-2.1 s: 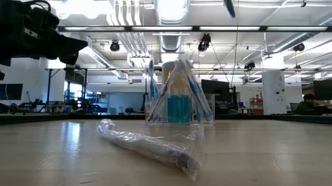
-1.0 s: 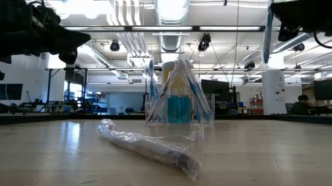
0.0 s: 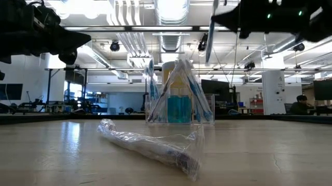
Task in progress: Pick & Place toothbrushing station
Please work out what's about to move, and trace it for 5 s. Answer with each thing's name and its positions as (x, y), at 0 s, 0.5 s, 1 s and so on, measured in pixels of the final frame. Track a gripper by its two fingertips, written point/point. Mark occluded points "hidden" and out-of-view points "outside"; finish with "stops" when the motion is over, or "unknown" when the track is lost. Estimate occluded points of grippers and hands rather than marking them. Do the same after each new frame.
blue toothbrush in plastic wrapper: (212, 30) (205, 61) (200, 87) (199, 88) (198, 90) stops
purple and white toothbrush in plastic wrapper: (153, 147) (153, 147) (153, 147) (153, 147) (153, 147) (153, 147) (153, 147) (153, 147) (156, 143) (161, 137) (160, 126)
robot's left gripper: (90, 43)/(89, 42) (90, 44)/(89, 43) (90, 44)/(89, 44) (89, 46)/(89, 46) (89, 46)/(89, 46) (89, 46)/(89, 46) (91, 48)/(91, 48) (91, 48)/(91, 47) (91, 49)/(90, 48) (90, 54)/(90, 53) (90, 54)/(90, 53)
robot's right gripper: (211, 18)/(211, 18) (203, 55)/(203, 55) (195, 79)/(195, 79) (193, 81)/(194, 82) (200, 66)/(204, 70) (194, 27)/(196, 32) (162, 53)/(163, 53) (122, 93)/(126, 95) (120, 136)/(141, 135) (138, 148)/(149, 145) (148, 124)/(148, 124)

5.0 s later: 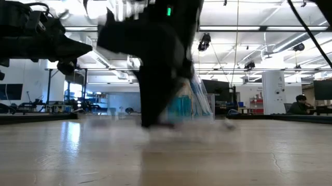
purple and white toothbrush in plastic wrapper: (160, 126) (161, 22) (162, 19) (154, 16) (147, 15) (144, 21) (144, 24) (144, 26) (139, 29) (143, 38) (155, 62)
robot's left gripper: (90, 54)/(90, 53) (76, 36)/(74, 34) (75, 31)/(71, 28) (88, 15)/(71, 2) (120, 9)/outside (150, 22)/(140, 5) (153, 19)/(144, 2) (148, 10)/(146, 6) (143, 15)/(142, 14) (145, 36)/(145, 35) (158, 63)/(158, 62)
robot's right gripper: (148, 124)/(148, 124) outside outside outside outside outside outside outside outside outside outside/(195, 0)

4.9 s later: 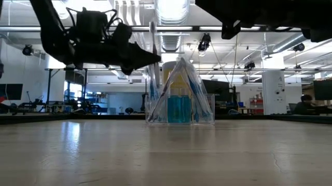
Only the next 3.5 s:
purple and white toothbrush in plastic wrapper: (155, 57) (157, 81) (156, 87) (153, 86) (152, 86) (151, 86) stops
robot's left gripper: (157, 57)/(157, 56) (160, 84)/(160, 83) (158, 89)/(159, 88) (150, 87)/(153, 84) (130, 76)/(128, 72) (101, 35)/(100, 35) (86, 17)/(86, 17) (76, 29)/(76, 29)
robot's right gripper: (195, 1)/(195, 1) outside outside outside (197, 0)/(197, 1) (225, 24)/(225, 24) (250, 27)/(249, 27) (261, 42)/(261, 42)

